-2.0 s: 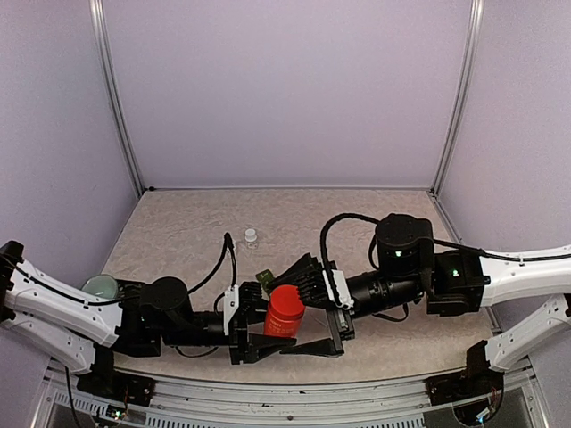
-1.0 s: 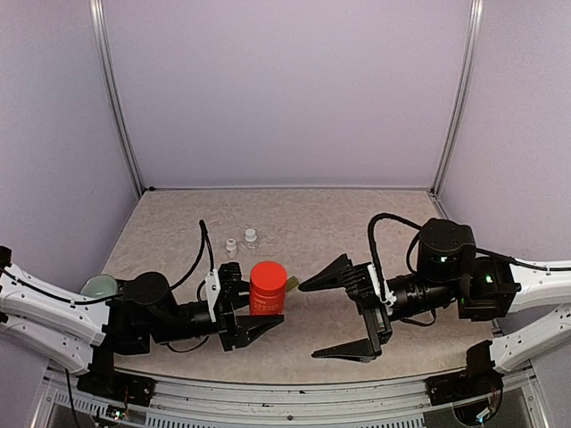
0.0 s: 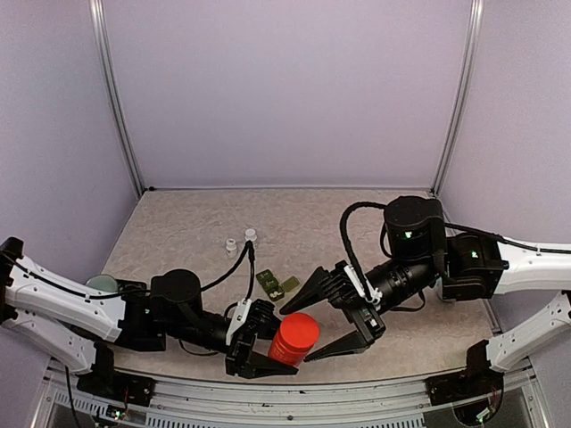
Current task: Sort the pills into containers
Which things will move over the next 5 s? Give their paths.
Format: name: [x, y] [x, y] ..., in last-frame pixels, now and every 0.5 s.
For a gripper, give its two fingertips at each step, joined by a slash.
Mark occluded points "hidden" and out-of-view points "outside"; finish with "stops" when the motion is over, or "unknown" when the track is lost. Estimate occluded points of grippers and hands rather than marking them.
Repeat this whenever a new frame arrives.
red pill bottle: [294, 340] [294, 340] [291, 332] [288, 315] [292, 300] [297, 250] [281, 236] [272, 230] [271, 232] [270, 234] hidden
robot's left gripper: [302, 339]/[296, 368] [302, 340]/[297, 369] [301, 334]/[298, 362] [288, 312]/[296, 337] [263, 279]/[287, 320] [215, 262]/[246, 288] [195, 268]/[226, 284] [203, 281]/[235, 298] [202, 275]/[236, 286] [197, 273]/[231, 281] [184, 273]/[219, 275]
robot's right gripper: [305, 360]/[283, 314] [304, 358]/[282, 310] [297, 347]/[284, 314] [286, 319]/[283, 290] [286, 302]/[290, 275] [291, 242]/[303, 226] [270, 228]/[281, 216] [263, 222]/[275, 211] [260, 226]/[276, 212] [274, 232]/[297, 210] [257, 277]/[279, 256]

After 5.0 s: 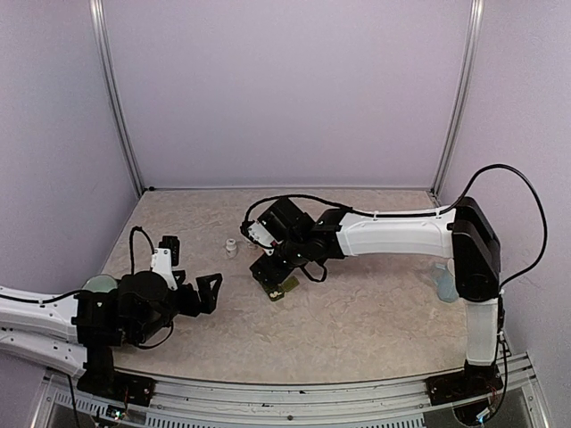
robot's left gripper: [185, 273]/[220, 276] [181, 275]/[215, 274] [182, 276]/[217, 271] [181, 278]/[216, 273] [186, 281]/[220, 277] [206, 287]/[230, 279] [241, 297]/[253, 284] [255, 291]/[261, 277] [260, 291]/[264, 281] [264, 291]/[266, 284] [265, 291]/[266, 287]
robot's right gripper: [257, 276]/[279, 255] [258, 289]/[277, 272] [263, 295]/[277, 281] [261, 293]/[276, 280] [268, 294]/[278, 284] [278, 290]/[287, 278] [274, 293]/[282, 279] [273, 298]/[281, 284] [269, 301]/[277, 286] stops

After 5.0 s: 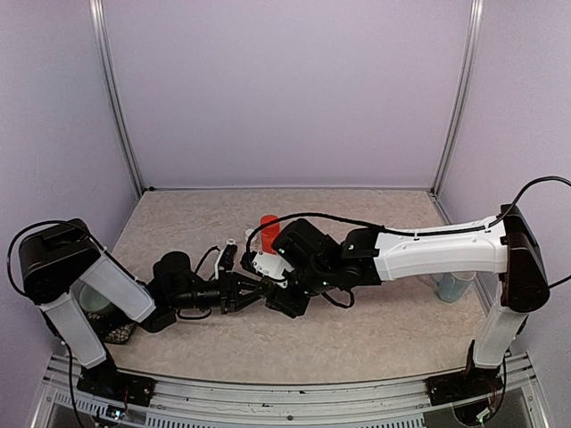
robot's right gripper: [268, 306]/[279, 284] [279, 295]/[296, 261] [326, 264]/[346, 255] [314, 281]/[329, 273] [305, 292]/[312, 283] [296, 307]/[300, 300] [311, 286]/[308, 283] [313, 281]/[311, 285] [304, 282]/[301, 286] [297, 298]/[293, 301] [288, 300]/[287, 301]

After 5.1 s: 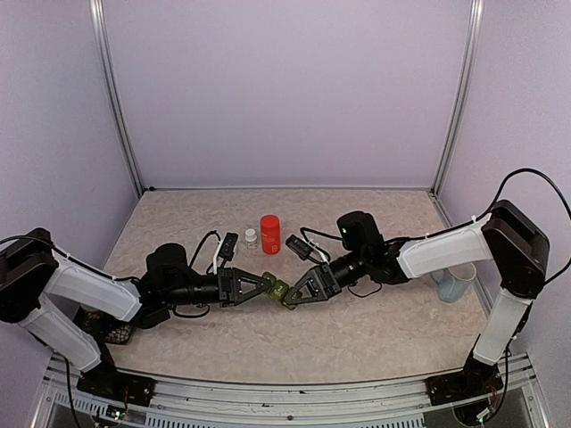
robot's left gripper: [267, 285]/[269, 284] [266, 285]/[268, 283] [265, 285]/[267, 282] [264, 282]/[266, 280] [262, 285]/[264, 281] [261, 283]/[263, 279] [262, 285]/[264, 280] [262, 285]/[265, 280] [262, 285]/[264, 280] [260, 287]/[264, 279] [244, 292]/[250, 281]
robot's right gripper: [286, 301]/[286, 301] [286, 304]/[287, 304] [284, 304]/[285, 303] [282, 301]/[288, 293] [287, 301]/[301, 276] [278, 305]/[293, 272] [272, 301]/[284, 275] [269, 301]/[281, 273] [266, 299]/[277, 276] [267, 298]/[276, 278] [276, 307]/[286, 285]

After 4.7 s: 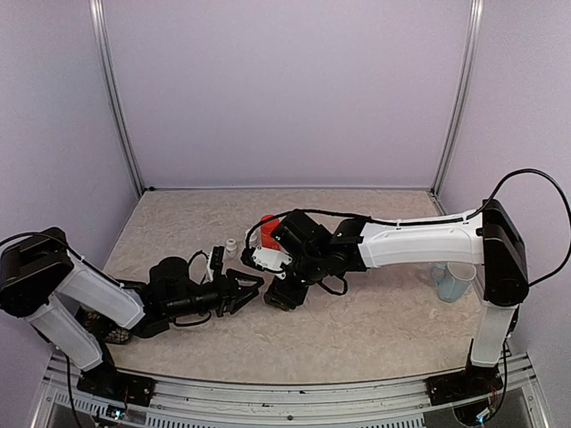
green pill organizer: [281, 294] [283, 297] [285, 300] [285, 299] [285, 297] [288, 283] [295, 258] [302, 244] [308, 238] [310, 236] [310, 234]
robot's left gripper: [257, 290]/[262, 281] [237, 289]/[244, 278] [223, 299]/[233, 288] [221, 299]/[232, 287] [220, 298]/[233, 287] [227, 283]/[238, 281] [261, 271]/[291, 281] [262, 269]/[305, 280] [281, 253]/[326, 268] [289, 242]/[323, 252] [303, 244]/[320, 250]
robot's right gripper: [269, 301]/[278, 281] [279, 307]/[291, 284] [284, 314]/[296, 296] [279, 308]/[292, 292] [280, 306]/[290, 295] [284, 278]/[291, 273] [289, 256]/[294, 258] [300, 232]/[304, 237] [304, 231]/[308, 238] stops

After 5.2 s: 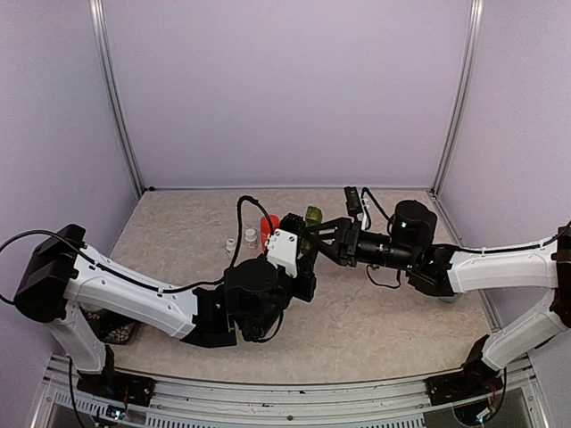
green pill organizer: [310, 231] [295, 244] [292, 279] [296, 301] [298, 309] [299, 309] [299, 310] [305, 286] [306, 278] stops
robot's left gripper: [303, 243]/[315, 248] [285, 255]/[296, 259] [271, 297]/[278, 305] [282, 312]/[285, 319] [285, 314]/[288, 321] [286, 315]/[288, 322] [285, 315]/[288, 323] [270, 301]/[287, 330] [210, 246]/[256, 266] [189, 244]/[224, 248] [190, 249]/[224, 252]
robot's right gripper: [305, 231]/[310, 240] [322, 230]/[333, 240] [333, 261]/[351, 269] [325, 268]/[334, 279] [309, 287]/[316, 296] [307, 298]/[312, 305] [307, 302]/[310, 306] [312, 285]/[315, 289] [319, 262]/[322, 266] [315, 275]/[318, 279] [306, 273]/[315, 282]

